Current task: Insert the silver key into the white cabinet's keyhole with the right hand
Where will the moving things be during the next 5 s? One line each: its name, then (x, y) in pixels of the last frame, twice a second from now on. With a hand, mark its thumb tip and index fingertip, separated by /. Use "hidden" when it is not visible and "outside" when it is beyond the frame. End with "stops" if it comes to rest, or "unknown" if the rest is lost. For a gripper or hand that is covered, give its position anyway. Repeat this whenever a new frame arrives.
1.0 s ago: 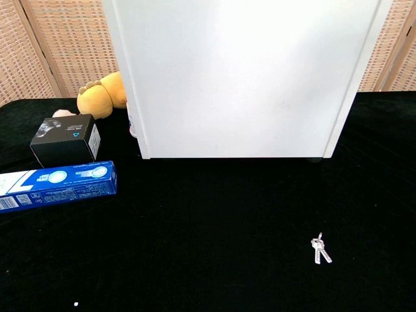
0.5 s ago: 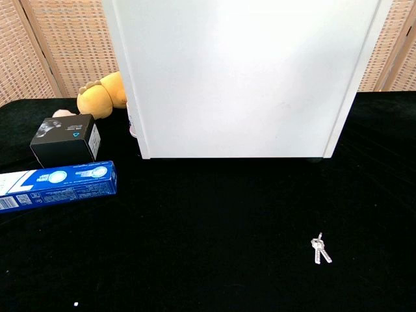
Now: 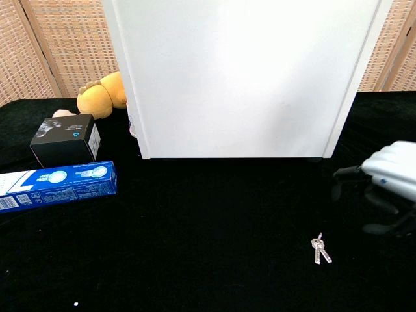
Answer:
silver keys on a ring: (320, 249) (320, 249) (320, 249) (320, 249) (320, 249) (319, 248) (313, 243) (307, 214) (295, 146) (270, 49) (255, 13)
right robot hand: (365, 228)/(335, 199) (332, 241)/(316, 228) (328, 243)/(317, 236) (324, 240)/(315, 234) (324, 239)/(316, 233) (323, 237)/(320, 234) (318, 234)/(316, 231) (315, 208)/(312, 205) (308, 137)/(304, 133) (282, 32)/(278, 28) outside

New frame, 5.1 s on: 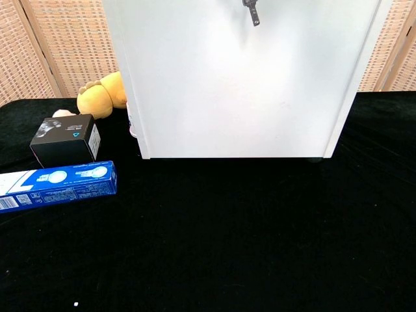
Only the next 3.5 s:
silver keys on a ring: (252, 6) (231, 2) (237, 2) (242, 3) (248, 8) (248, 14) stops

